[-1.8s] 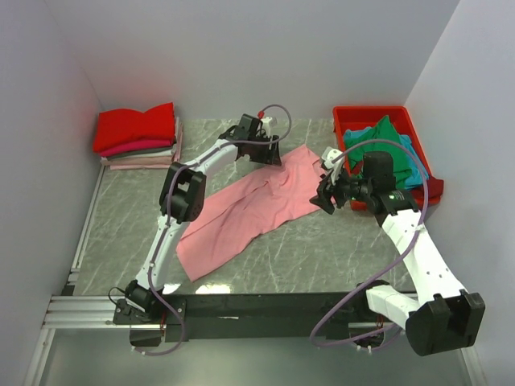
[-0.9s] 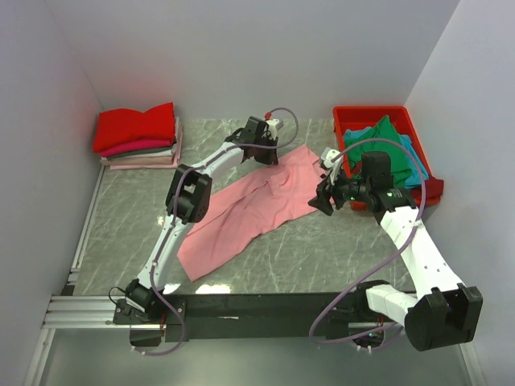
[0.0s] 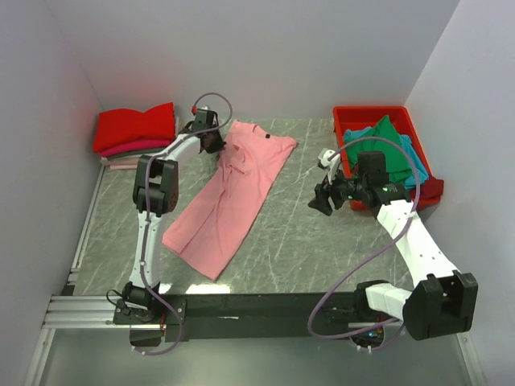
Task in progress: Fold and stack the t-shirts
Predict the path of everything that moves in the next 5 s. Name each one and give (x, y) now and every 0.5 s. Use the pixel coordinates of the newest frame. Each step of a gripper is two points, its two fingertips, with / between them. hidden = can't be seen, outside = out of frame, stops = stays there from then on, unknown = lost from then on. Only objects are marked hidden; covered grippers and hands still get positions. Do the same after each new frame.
pink t-shirt: (229, 199) (229, 199) (229, 199) (234, 203) (245, 212) (245, 212) (245, 212) (245, 212) (237, 204) stops
robot's left gripper: (223, 148)/(223, 148) (189, 142)/(207, 135) (137, 196)/(158, 183) (139, 201)/(160, 188) (182, 227)/(198, 216) (205, 162)/(217, 156) (220, 153)/(227, 150) (223, 150)/(223, 150) (199, 148)/(203, 146) (175, 131)/(194, 125) (188, 218)/(203, 210)
robot's right gripper: (308, 204)/(317, 190) (276, 260)/(268, 237) (226, 270)/(217, 255) (230, 273)/(230, 273) (287, 287)/(278, 279) (299, 223)/(302, 208) (302, 210)/(308, 198) (303, 210)/(309, 199) (301, 202)/(308, 193) (282, 214)/(286, 201) (274, 262)/(267, 237)

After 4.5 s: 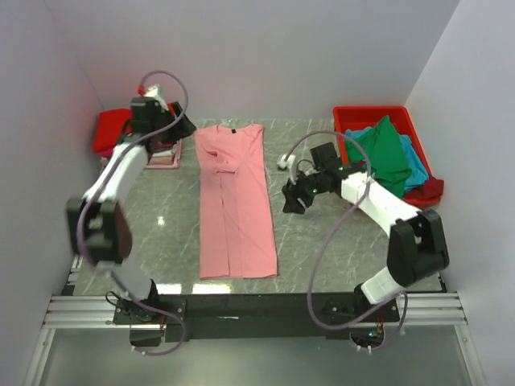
pink t-shirt: (234, 201) (234, 201) (234, 201) (234, 201) (234, 201) (234, 201) (234, 194) (233, 185) (232, 176) (232, 171) (231, 170)
robot's left gripper: (179, 134)/(195, 128) (185, 205)/(200, 197) (193, 277)/(201, 261) (196, 282)/(205, 267) (203, 274)/(207, 269) (205, 269)/(206, 268) (207, 259)/(207, 259) (201, 216)/(202, 215) (204, 189)/(204, 189) (203, 176)/(203, 176) (203, 175)/(203, 175)
robot's right gripper: (283, 211)/(288, 199) (273, 256)/(267, 231) (271, 277)/(262, 253) (269, 276)/(261, 253) (274, 284)/(263, 262) (269, 279)/(264, 269) (267, 264)/(267, 264) (252, 209)/(252, 209) (253, 183)/(253, 183) (252, 172)/(252, 172) (253, 169)/(253, 169)

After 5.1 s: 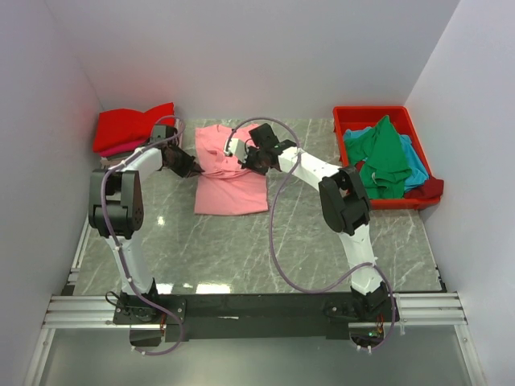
pink t-shirt: (231, 170) (231, 170) (231, 170) (231, 170) (231, 170) (239, 195) (246, 205) (248, 192) (246, 186) stops
robot's left gripper: (203, 172)/(203, 172) (192, 176)/(201, 163) (188, 219)/(199, 206) (194, 220)/(203, 207) (199, 210)/(199, 210) (203, 242)/(203, 242) (211, 217)/(211, 217) (220, 165)/(220, 165) (219, 161)/(219, 161) (205, 155)/(212, 146) (195, 172)/(209, 164)
robot's right gripper: (254, 169)/(254, 169) (256, 161)/(263, 148) (262, 216)/(259, 199) (261, 216)/(259, 199) (261, 208)/(261, 208) (273, 246)/(273, 246) (281, 230)/(281, 230) (279, 173)/(279, 173) (280, 168)/(280, 168) (277, 159)/(287, 149) (282, 175)/(289, 168)

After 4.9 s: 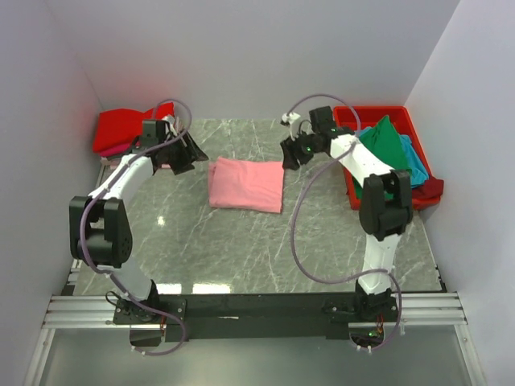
pink t-shirt: (246, 185) (246, 185) (247, 185) (252, 187) (242, 184) (210, 149) (187, 111) (174, 110) (176, 100) (245, 128) (252, 150)
robot's left gripper: (195, 168)/(208, 159) (203, 184)/(220, 180) (210, 179)/(228, 179) (229, 181)/(231, 181) (221, 172)/(221, 172) (202, 132)/(202, 132) (178, 86)/(178, 86) (184, 89)/(184, 89) (177, 80)/(177, 80) (232, 106)/(232, 106) (258, 133)/(258, 133)
robot's right gripper: (282, 168)/(290, 161) (280, 189)/(286, 180) (279, 190)/(285, 182) (281, 189)/(287, 181) (283, 188)/(288, 181) (283, 188)/(288, 181) (283, 188)/(287, 181) (282, 189)/(287, 182) (283, 190)/(287, 182) (287, 196)/(293, 186) (287, 213)/(296, 191)

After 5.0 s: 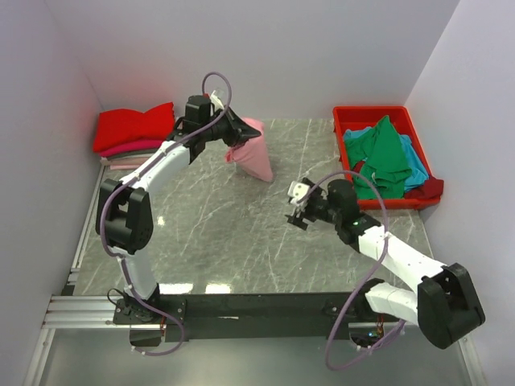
pink t-shirt: (252, 151) (263, 155) (264, 148) (268, 142) (245, 195) (239, 206) (238, 204) (237, 202) (241, 206) stops
robot's left gripper: (259, 134)/(259, 134) (259, 140)/(259, 140) (260, 136)/(260, 136) (269, 127)/(269, 127) (218, 203)/(218, 203) (210, 201)/(210, 201) (210, 197)/(210, 197) (210, 197)/(213, 195) (198, 199)/(213, 190) (211, 192)/(223, 185) (227, 195)/(227, 195)
robot's right gripper: (285, 214)/(293, 191) (274, 193)/(292, 175) (275, 181)/(294, 164) (300, 176)/(319, 159) (291, 197)/(305, 177) (269, 239)/(266, 216) (263, 226)/(262, 215) (269, 224)/(269, 224) (275, 234)/(273, 218) (283, 224)/(283, 207) (287, 219)/(290, 201)

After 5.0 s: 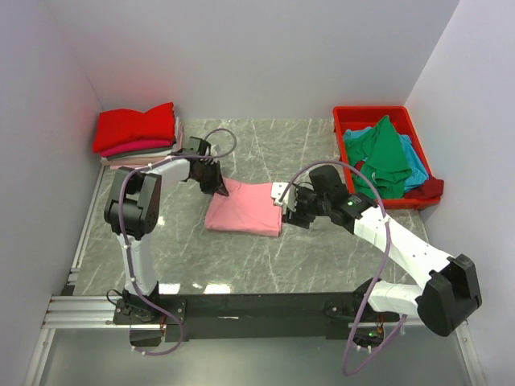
pink t-shirt: (244, 207) (224, 187) (209, 164) (191, 137) (175, 118) (168, 109) (162, 105) (156, 102) (150, 99) (143, 102) (138, 105)
robot's left gripper: (227, 195)/(227, 195) (209, 166)/(209, 166) (194, 144)/(194, 144) (189, 118)/(189, 118) (178, 102)/(178, 102) (174, 90)/(174, 90) (168, 84)/(168, 84) (160, 76)/(160, 76) (155, 76)/(155, 76) (145, 79)/(145, 79) (139, 84)/(139, 84)

